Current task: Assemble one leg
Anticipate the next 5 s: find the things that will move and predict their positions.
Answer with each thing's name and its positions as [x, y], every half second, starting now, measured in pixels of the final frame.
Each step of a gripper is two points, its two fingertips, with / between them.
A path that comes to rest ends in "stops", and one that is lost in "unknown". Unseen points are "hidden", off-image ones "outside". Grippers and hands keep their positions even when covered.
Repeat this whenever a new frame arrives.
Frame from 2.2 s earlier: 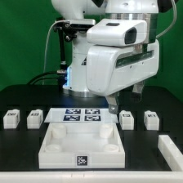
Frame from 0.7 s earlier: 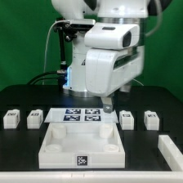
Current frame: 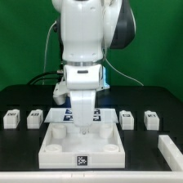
white square tabletop: [82, 145] [82, 146] [81, 149] [81, 149] [103, 151] [122, 155] [128, 157] stops
gripper: [85, 132]/[84, 120] [82, 136]/[83, 124] [82, 131]/[83, 129] [82, 130]/[82, 129] [101, 132]/[101, 131] [123, 138]/[123, 137] [123, 139]/[122, 137] [124, 144]/[121, 132] [123, 144]/[120, 132] [127, 132]/[128, 122] [137, 119]/[151, 112]

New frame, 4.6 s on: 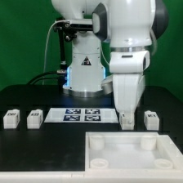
white table leg with tags: [152, 120] [152, 120] [152, 120] [152, 120] [152, 120] [152, 120] [152, 120] [153, 120] [154, 120] [155, 117] [157, 109]
gripper: [130, 127]/[132, 117] [131, 122]/[149, 115] [135, 118]/[160, 114] [137, 117]/[163, 113] [143, 112]/[169, 110] [144, 114]/[169, 112] [143, 119]/[167, 117] [145, 121]/[165, 120] [149, 121]/[160, 120] [149, 121]/[160, 120] [149, 108]/[161, 106]

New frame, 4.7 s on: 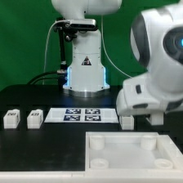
white table leg with tags: [155, 115] [158, 105] [162, 95] [164, 90] [161, 104] [158, 119] [162, 128] [167, 136] [168, 141] [165, 144] [163, 144]
gripper: [150, 118]/[161, 117] [150, 96]/[163, 94] [151, 101]/[164, 99] [159, 77]/[175, 75] [158, 86]/[173, 84] [147, 115]/[163, 113] [152, 117]/[168, 115] [159, 129]/[174, 127] [159, 135]/[174, 132] [155, 139]/[171, 137] [156, 140]/[171, 138]

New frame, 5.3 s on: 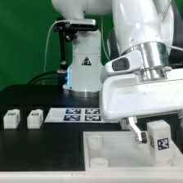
white table leg with tags: [160, 144] [160, 144] [160, 144] [160, 144] [160, 144] [162, 144] [163, 144] [164, 145] [165, 145] [162, 145] [162, 145]
gripper: [148, 142]/[179, 137] [146, 142]/[180, 137] [147, 134]/[181, 128] [147, 134]/[181, 126] [148, 136]/[181, 126] [154, 136]/[175, 130] [154, 137]/[171, 136] [159, 136]/[174, 140] [166, 135]/[176, 142] [152, 135]/outside [147, 141]/outside

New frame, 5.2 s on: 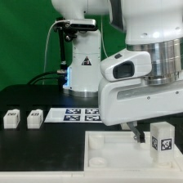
white table leg with tags: [162, 145] [163, 145] [163, 146] [166, 147] stops
gripper: [145, 141]/[181, 135] [154, 140]/[173, 138] [155, 140]/[171, 143] [160, 138]/[167, 145] [157, 136]/[172, 149] [149, 136]/[181, 143] [150, 140]/outside [160, 139]/[178, 140] [166, 139]/[178, 144] [168, 138]/[181, 147] [157, 137]/outside

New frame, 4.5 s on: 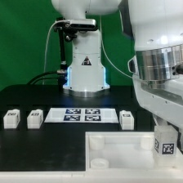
gripper: [168, 138]/[181, 147] [157, 137]/outside [153, 142]/outside [153, 145]/outside [158, 144]/[175, 146] [164, 143]/[174, 149] [165, 143]/[173, 150] [152, 143]/outside [147, 147]/outside [149, 148]/[181, 145] [155, 146]/[173, 147]

